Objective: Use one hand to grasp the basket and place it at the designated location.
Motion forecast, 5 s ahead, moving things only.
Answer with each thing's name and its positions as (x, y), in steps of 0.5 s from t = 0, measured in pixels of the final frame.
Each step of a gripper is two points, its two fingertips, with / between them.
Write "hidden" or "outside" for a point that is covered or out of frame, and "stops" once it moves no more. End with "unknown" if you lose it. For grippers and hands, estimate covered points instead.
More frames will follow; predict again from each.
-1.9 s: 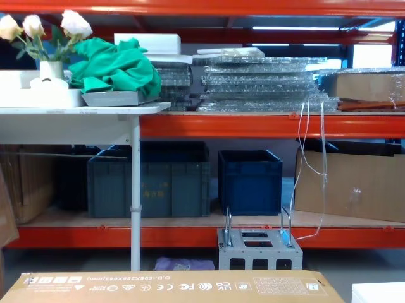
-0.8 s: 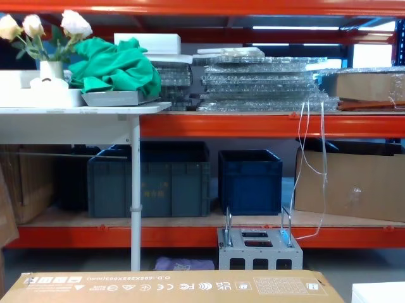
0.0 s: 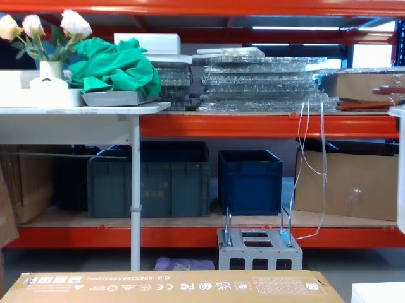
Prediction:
clear plastic basket with red handle: (401, 161) (370, 161) (334, 197) (303, 219) (272, 241) (247, 258) (241, 268) (240, 277) (240, 284) (244, 290) (247, 292)
black robot gripper: outside outside outside outside outside (273, 246)/(282, 266) (260, 274)/(266, 289) (258, 297)/(263, 302) (266, 300)/(272, 302) (274, 302)/(288, 302) (278, 276)/(304, 295)

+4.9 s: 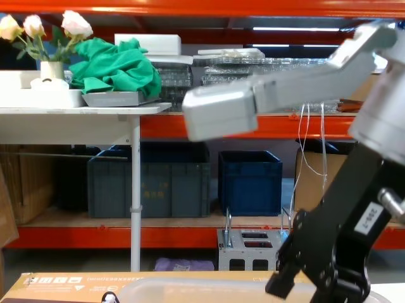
clear plastic basket with red handle: (247, 292) (247, 293) (247, 293) (247, 293) (247, 293) (247, 293) (247, 293) (247, 293) (248, 290) (269, 276) (294, 243)
black robot gripper: (276, 294)/(305, 302) (284, 208)/(302, 264) (298, 166)/(316, 212) (285, 194)/(300, 246) (273, 248)/(280, 302) (269, 296)/(288, 302) (268, 302)/(280, 302) (268, 302)/(273, 302) (271, 302)/(277, 302) (277, 284)/(282, 302) (324, 209)/(327, 220)

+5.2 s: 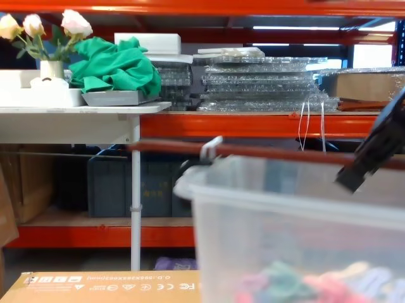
clear plastic basket with red handle: (304, 230) (351, 186) (381, 161) hidden hidden hidden hidden hidden hidden hidden hidden

